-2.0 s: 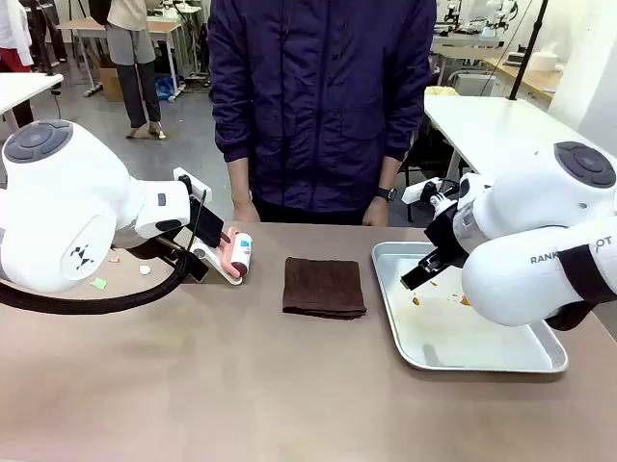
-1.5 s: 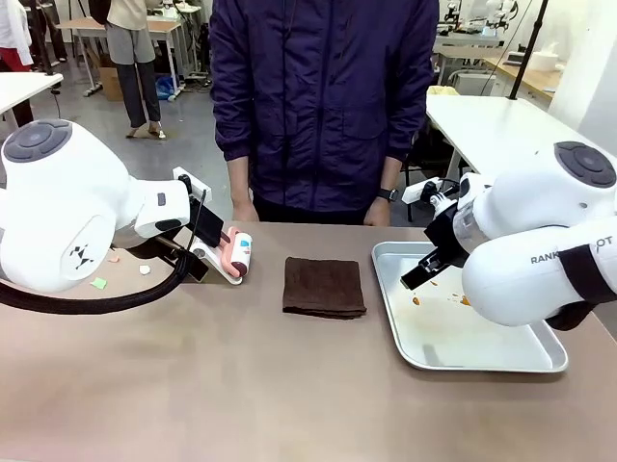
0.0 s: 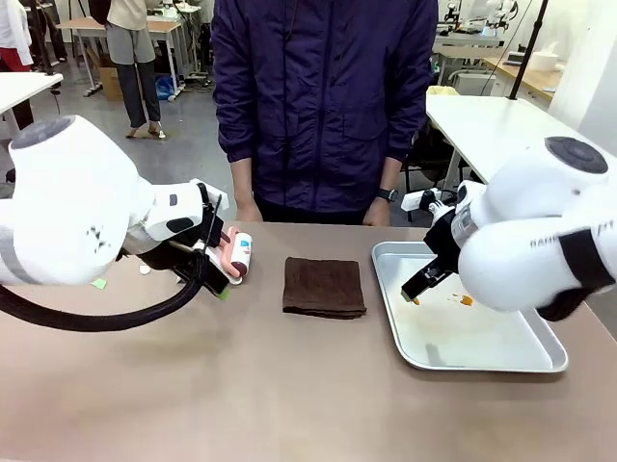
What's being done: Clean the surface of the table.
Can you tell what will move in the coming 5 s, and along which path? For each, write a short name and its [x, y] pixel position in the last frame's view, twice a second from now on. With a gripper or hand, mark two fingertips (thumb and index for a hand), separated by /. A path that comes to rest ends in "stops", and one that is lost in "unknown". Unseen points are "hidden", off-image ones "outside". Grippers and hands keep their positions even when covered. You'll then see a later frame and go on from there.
robot's left gripper: [221, 292]/[188, 273] [204, 280]/[173, 286] [65, 188]/[59, 225] [8, 191]/[15, 238] [21, 173]/[32, 222] [22, 172]/[32, 222] [31, 170]/[27, 216] [100, 136]/[77, 173] [169, 171]/[142, 198] [173, 187]/[144, 212] [177, 188]/[149, 213]
robot's right gripper: [436, 274]/[404, 294] [428, 286]/[401, 272] [535, 251]/[530, 208] outside outside outside outside [514, 217]/[491, 186] [406, 249]/[369, 223] [383, 281]/[343, 259] [385, 280]/[345, 259]

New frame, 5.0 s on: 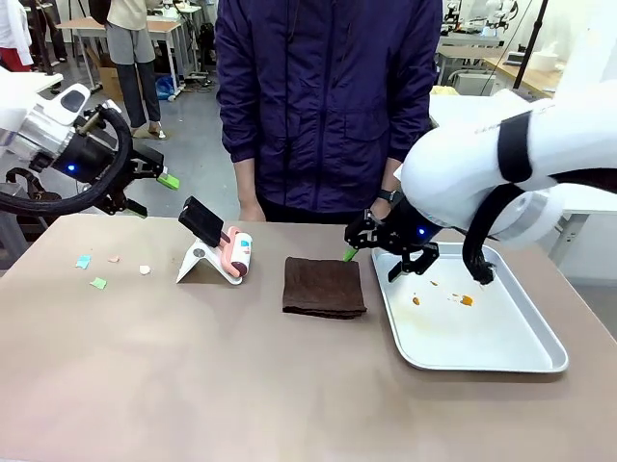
pink lint roller with black handle: [221, 240] [221, 240] [221, 240] [221, 240] [221, 240] [221, 240] [225, 237] [225, 237] [228, 234] [225, 207] [154, 176]
brown cloth: [324, 288] [324, 288] [324, 288] [324, 288] [324, 288] [324, 288] [321, 288] [320, 288] [314, 289] [326, 258] [381, 259]
robot's left gripper: [177, 188]/[149, 213] [195, 196]/[169, 220] [208, 199]/[182, 223] [209, 197]/[184, 220] [214, 198]/[188, 221] [208, 211]/[204, 214] [210, 211]/[203, 217] [210, 212]/[204, 217] [212, 209]/[206, 215] [201, 183]/[198, 192] [122, 155]/[122, 166]
robot's right gripper: [385, 280]/[345, 259] [368, 264]/[330, 250] [357, 275]/[317, 266] [363, 285]/[324, 277] [363, 286]/[323, 280] [343, 289]/[339, 288] [344, 288]/[331, 285] [339, 286]/[335, 285] [331, 284]/[327, 282] [325, 240]/[323, 236] [384, 238]/[382, 233]

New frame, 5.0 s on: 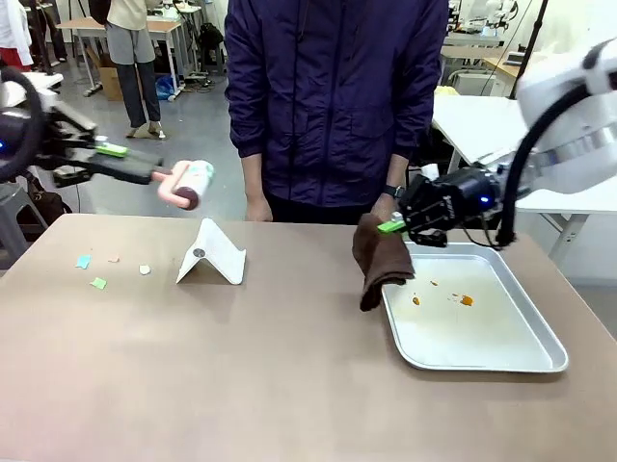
pink lint roller with black handle: [154, 176] [60, 194] [17, 224] [2, 235] [2, 237] [2, 237] [2, 237] [2, 237] [3, 242] [12, 249] [22, 251]
brown cloth: [381, 259] [451, 266] [520, 259] [554, 263] stops
hand on the left: [271, 218]/[263, 229] [268, 219]/[260, 230] [264, 220]/[257, 230] [264, 220]/[256, 231] [265, 220]/[256, 231] [242, 209]/[227, 220] [183, 181]/[154, 192] [172, 175]/[139, 188] stops
robot's left gripper: [122, 155]/[122, 166] [15, 178]/[19, 191] outside outside outside outside outside outside outside outside outside
robot's right gripper: [384, 238]/[382, 233] [455, 246]/[454, 241] [530, 240]/[530, 234] [570, 244]/[570, 239] stops

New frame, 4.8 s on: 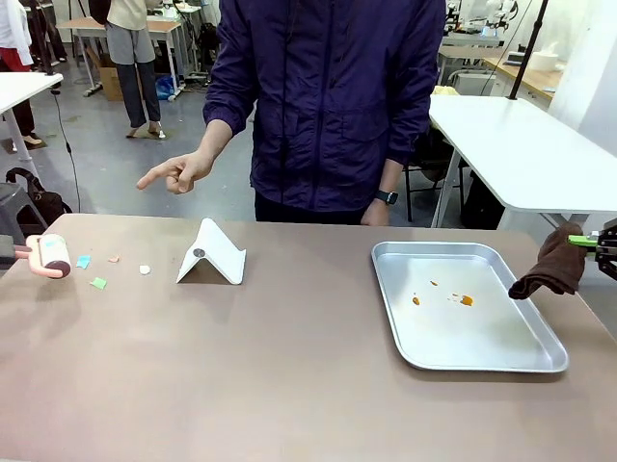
pink lint roller with black handle: [21, 253] [22, 247] [26, 244] [38, 249] [50, 254] [69, 256] [94, 254] [107, 255] [113, 254] [107, 255] [85, 257]
blue paper scrap: [84, 261] [84, 261] [84, 261] hidden hidden hidden [143, 241] [155, 248] hidden [152, 248] [125, 247]
green paper scrap: [98, 283] [98, 283] [98, 283] hidden hidden hidden [127, 260] [151, 267] [161, 271] hidden hidden
white paper scrap: [145, 269] [145, 269] [145, 269] [145, 269] [145, 269] [145, 269] [145, 269] hidden [121, 263] hidden hidden
hand on the left: [170, 176]/[137, 187] [172, 177]/[139, 189] [179, 179]/[148, 191] [204, 186]/[185, 196] [229, 193]/[221, 200] [244, 206]/[241, 213] [241, 224]/[234, 235] [230, 227]/[223, 239] [238, 224]/[230, 236] [253, 224]/[245, 236] [261, 225]/[252, 236]
robot's left gripper: outside outside outside outside [11, 250]/[6, 259] [40, 237]/[36, 246] [67, 237]/[61, 246] [82, 238]/[76, 246] [90, 240]/[85, 248] [85, 242]/[80, 250] [64, 245]/[59, 253]

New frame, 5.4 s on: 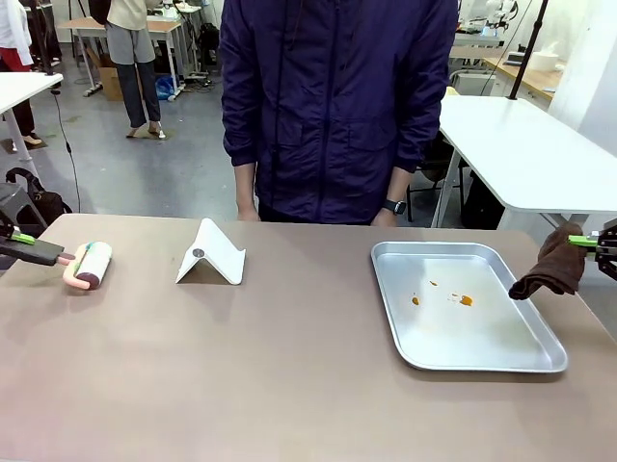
pink lint roller with black handle: [60, 258] [38, 244] [11, 217] [2, 213] [3, 221] stops
brown cloth: [553, 263] [553, 263] [553, 263] [553, 263] [553, 263] [553, 263] [553, 263] [532, 259] [512, 270] [496, 285] [470, 294]
blue paper scrap: [90, 244] hidden [40, 205] [6, 199] [10, 207] stops
pink paper scrap: hidden hidden [46, 201] [13, 194] [16, 202] stops
robot's left gripper: [31, 244]/[26, 253] [3, 236]/[3, 247] outside outside outside stops
robot's right gripper: [567, 247]/[567, 242] [567, 247]/[567, 242] [567, 247]/[567, 242] [567, 247]/[567, 242] [567, 247]/[567, 242] [567, 247]/[567, 242] [567, 247]/[567, 242] [547, 240]/[547, 235] [515, 251]/[512, 249] [484, 283]/[480, 281] [433, 288]/[430, 286]

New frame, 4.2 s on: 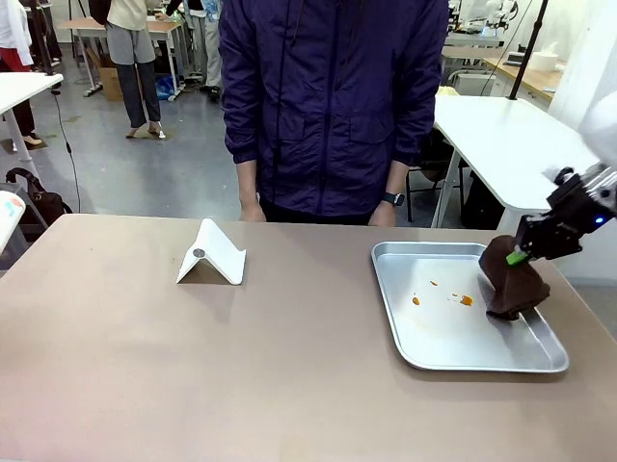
brown cloth: [512, 279] [486, 288] [460, 297] [434, 306] [445, 300] [447, 288] [448, 286] [437, 268] [494, 251] [551, 234] [542, 234]
robot's right gripper: [514, 264]/[510, 262] [459, 287]/[455, 285] [422, 292]/[419, 289] [421, 312]/[418, 311] [436, 304]/[433, 303] [434, 284]/[431, 282] [434, 278]/[432, 275] [445, 249]/[444, 244] [550, 208]/[552, 202] [561, 211]/[564, 205] [553, 211]/[556, 205]

